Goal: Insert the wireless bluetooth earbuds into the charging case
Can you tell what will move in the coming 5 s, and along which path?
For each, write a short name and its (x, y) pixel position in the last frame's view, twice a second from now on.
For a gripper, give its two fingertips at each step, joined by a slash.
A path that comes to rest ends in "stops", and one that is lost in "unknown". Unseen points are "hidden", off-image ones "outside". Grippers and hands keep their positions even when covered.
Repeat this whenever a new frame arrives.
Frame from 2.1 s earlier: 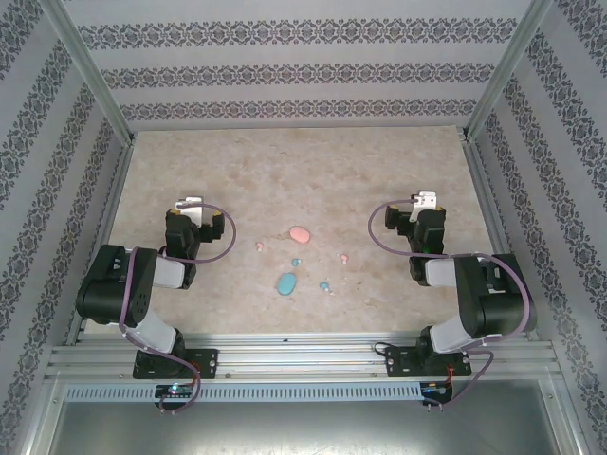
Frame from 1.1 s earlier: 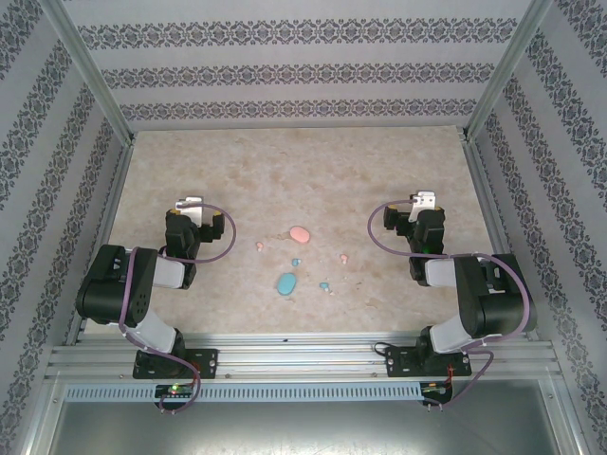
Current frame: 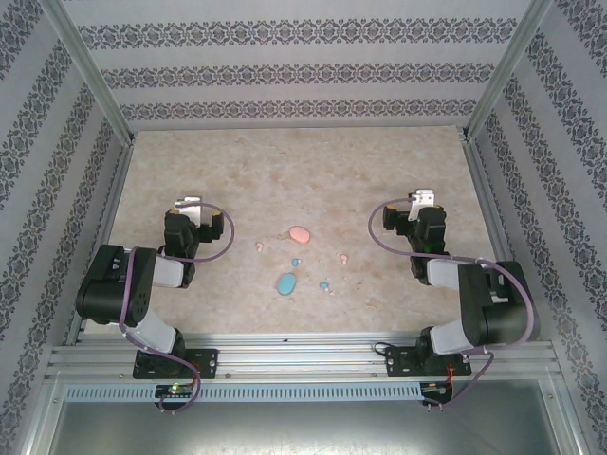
blue charging case: (286, 283) (286, 283) (286, 283) (286, 283) (286, 283) hidden (290, 275) (292, 262) (294, 261) (295, 262) (295, 256)
robot's left gripper: (182, 210)/(214, 212) (170, 192)/(204, 190) (215, 216)/(248, 215) (259, 270)/(289, 283) (273, 279)/(298, 292) (280, 284)/(293, 292) (285, 275)/(292, 282) (291, 260)/(296, 271) (292, 263)/(296, 274) (296, 261)/(300, 271) (284, 243)/(297, 266)
robot's right gripper: (392, 205)/(425, 205) (381, 192)/(416, 193) (342, 236)/(374, 236) (321, 250)/(352, 252) (326, 258)/(357, 263) (334, 255)/(364, 262) (329, 255)/(355, 265) (304, 256)/(323, 264) (297, 256)/(315, 264) (295, 262)/(303, 266) (294, 258)/(298, 262)

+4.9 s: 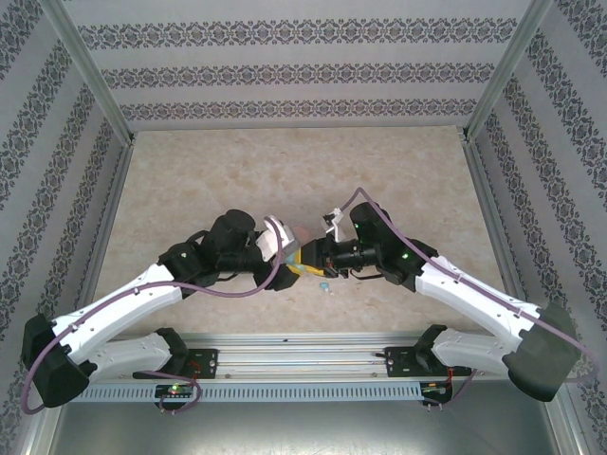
blue charging case: (295, 260) (293, 243) (293, 221) (293, 216) (294, 215) (291, 218) (288, 220) (287, 218) (286, 213) (287, 213) (287, 223)
robot's left gripper: (289, 250)/(299, 270) (261, 212)/(279, 233) (282, 212)/(290, 233) (294, 213)/(296, 220) (291, 214)/(292, 223) (292, 221)/(292, 230) (290, 222)/(291, 230) (285, 212)/(287, 228) (289, 211)/(290, 221) (289, 211)/(290, 219) (288, 224)/(287, 232)
robot's right gripper: (295, 262)/(299, 266) (295, 237)/(298, 243) (295, 216)/(297, 223) (296, 211)/(298, 218) (317, 201)/(330, 211) (300, 223)/(315, 231) (289, 223)/(293, 228) (286, 219)/(290, 225) (286, 212)/(289, 218) (285, 210)/(292, 223) (309, 212)/(322, 209)

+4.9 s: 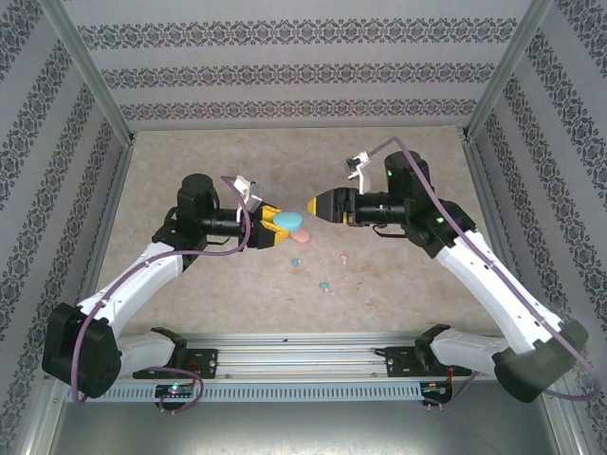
blue charging case: (287, 221) (285, 229) (285, 229) (284, 229) (284, 232) (283, 232) (283, 231) (283, 229) (284, 227) (286, 223) (286, 221)
robot's left gripper: (288, 223)/(288, 231) (287, 232)/(286, 239) (287, 233)/(285, 241) (286, 234)/(285, 242) (285, 235)/(284, 242) (285, 236)/(283, 243) (285, 236)/(283, 243) (285, 234)/(283, 242) (285, 229)/(285, 237) stops
robot's right gripper: (308, 208)/(320, 211) (298, 234)/(311, 217) (289, 243)/(299, 224) (289, 240)/(295, 229) (292, 217)/(300, 208) (284, 237)/(292, 220) (282, 239)/(286, 226) (284, 229)/(288, 223) (287, 218)/(293, 213) (293, 204)/(303, 200) (294, 206)/(306, 201)

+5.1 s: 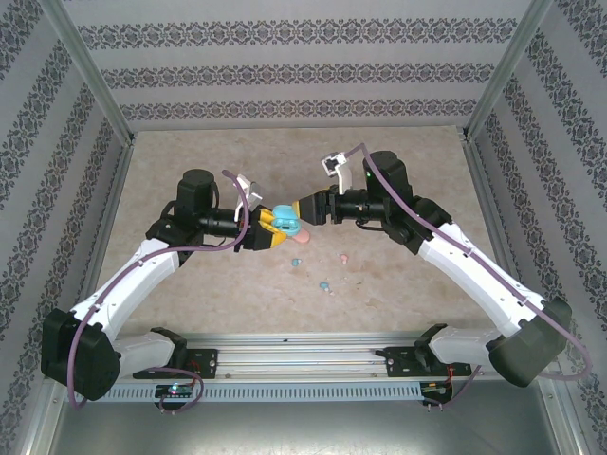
blue charging case: (285, 221) (285, 223) (277, 237) (267, 243) (263, 247) stops
robot's left gripper: (285, 227)/(285, 234) (284, 230)/(285, 236) (275, 244)/(277, 249) (266, 252)/(268, 257) (262, 254)/(265, 259) stops
robot's right gripper: (294, 205)/(306, 200) (313, 210)/(328, 210) (319, 239)/(333, 243) (290, 243)/(302, 242) (282, 262)/(294, 262) (274, 263)/(288, 262) (275, 268)/(288, 267) (295, 266)/(309, 265) (306, 261)/(320, 261) (306, 255)/(318, 249) (307, 265)/(315, 255)

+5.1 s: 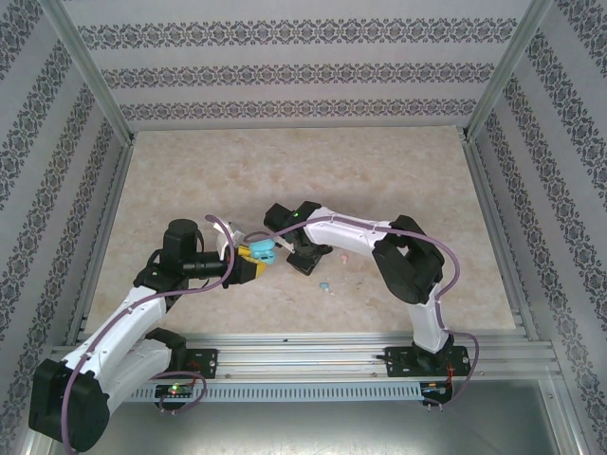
blue charging case: (262, 252) (262, 253) (262, 252) (262, 250) (268, 246) (276, 245) (283, 245) (283, 246) (283, 246) hidden hidden
robot's left gripper: (261, 258)/(264, 264) (261, 258)/(264, 264) (261, 259)/(264, 264) (261, 258)/(264, 263) (265, 253)/(267, 259) (285, 251)/(287, 258) stops
robot's right gripper: (308, 267)/(316, 256) (312, 269)/(318, 258) (314, 265)/(317, 259) (318, 258)/(321, 255) (315, 251)/(318, 251) (305, 249)/(309, 250) (284, 248)/(287, 248) (279, 245)/(283, 245) (279, 245)/(283, 245) (278, 245)/(287, 246) (279, 243)/(289, 243)

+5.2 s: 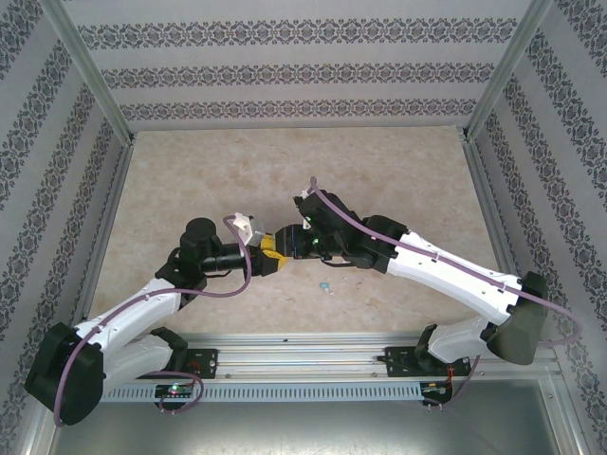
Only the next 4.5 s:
robot's right gripper: (278, 242)/(289, 243) (276, 241)/(288, 241) (277, 243)/(286, 243) (278, 244)/(283, 244) (275, 247)/(281, 247) (278, 247)/(284, 247) (274, 250)/(282, 249) (271, 251)/(284, 250) (286, 242)/(299, 241) (333, 272)/(345, 273)

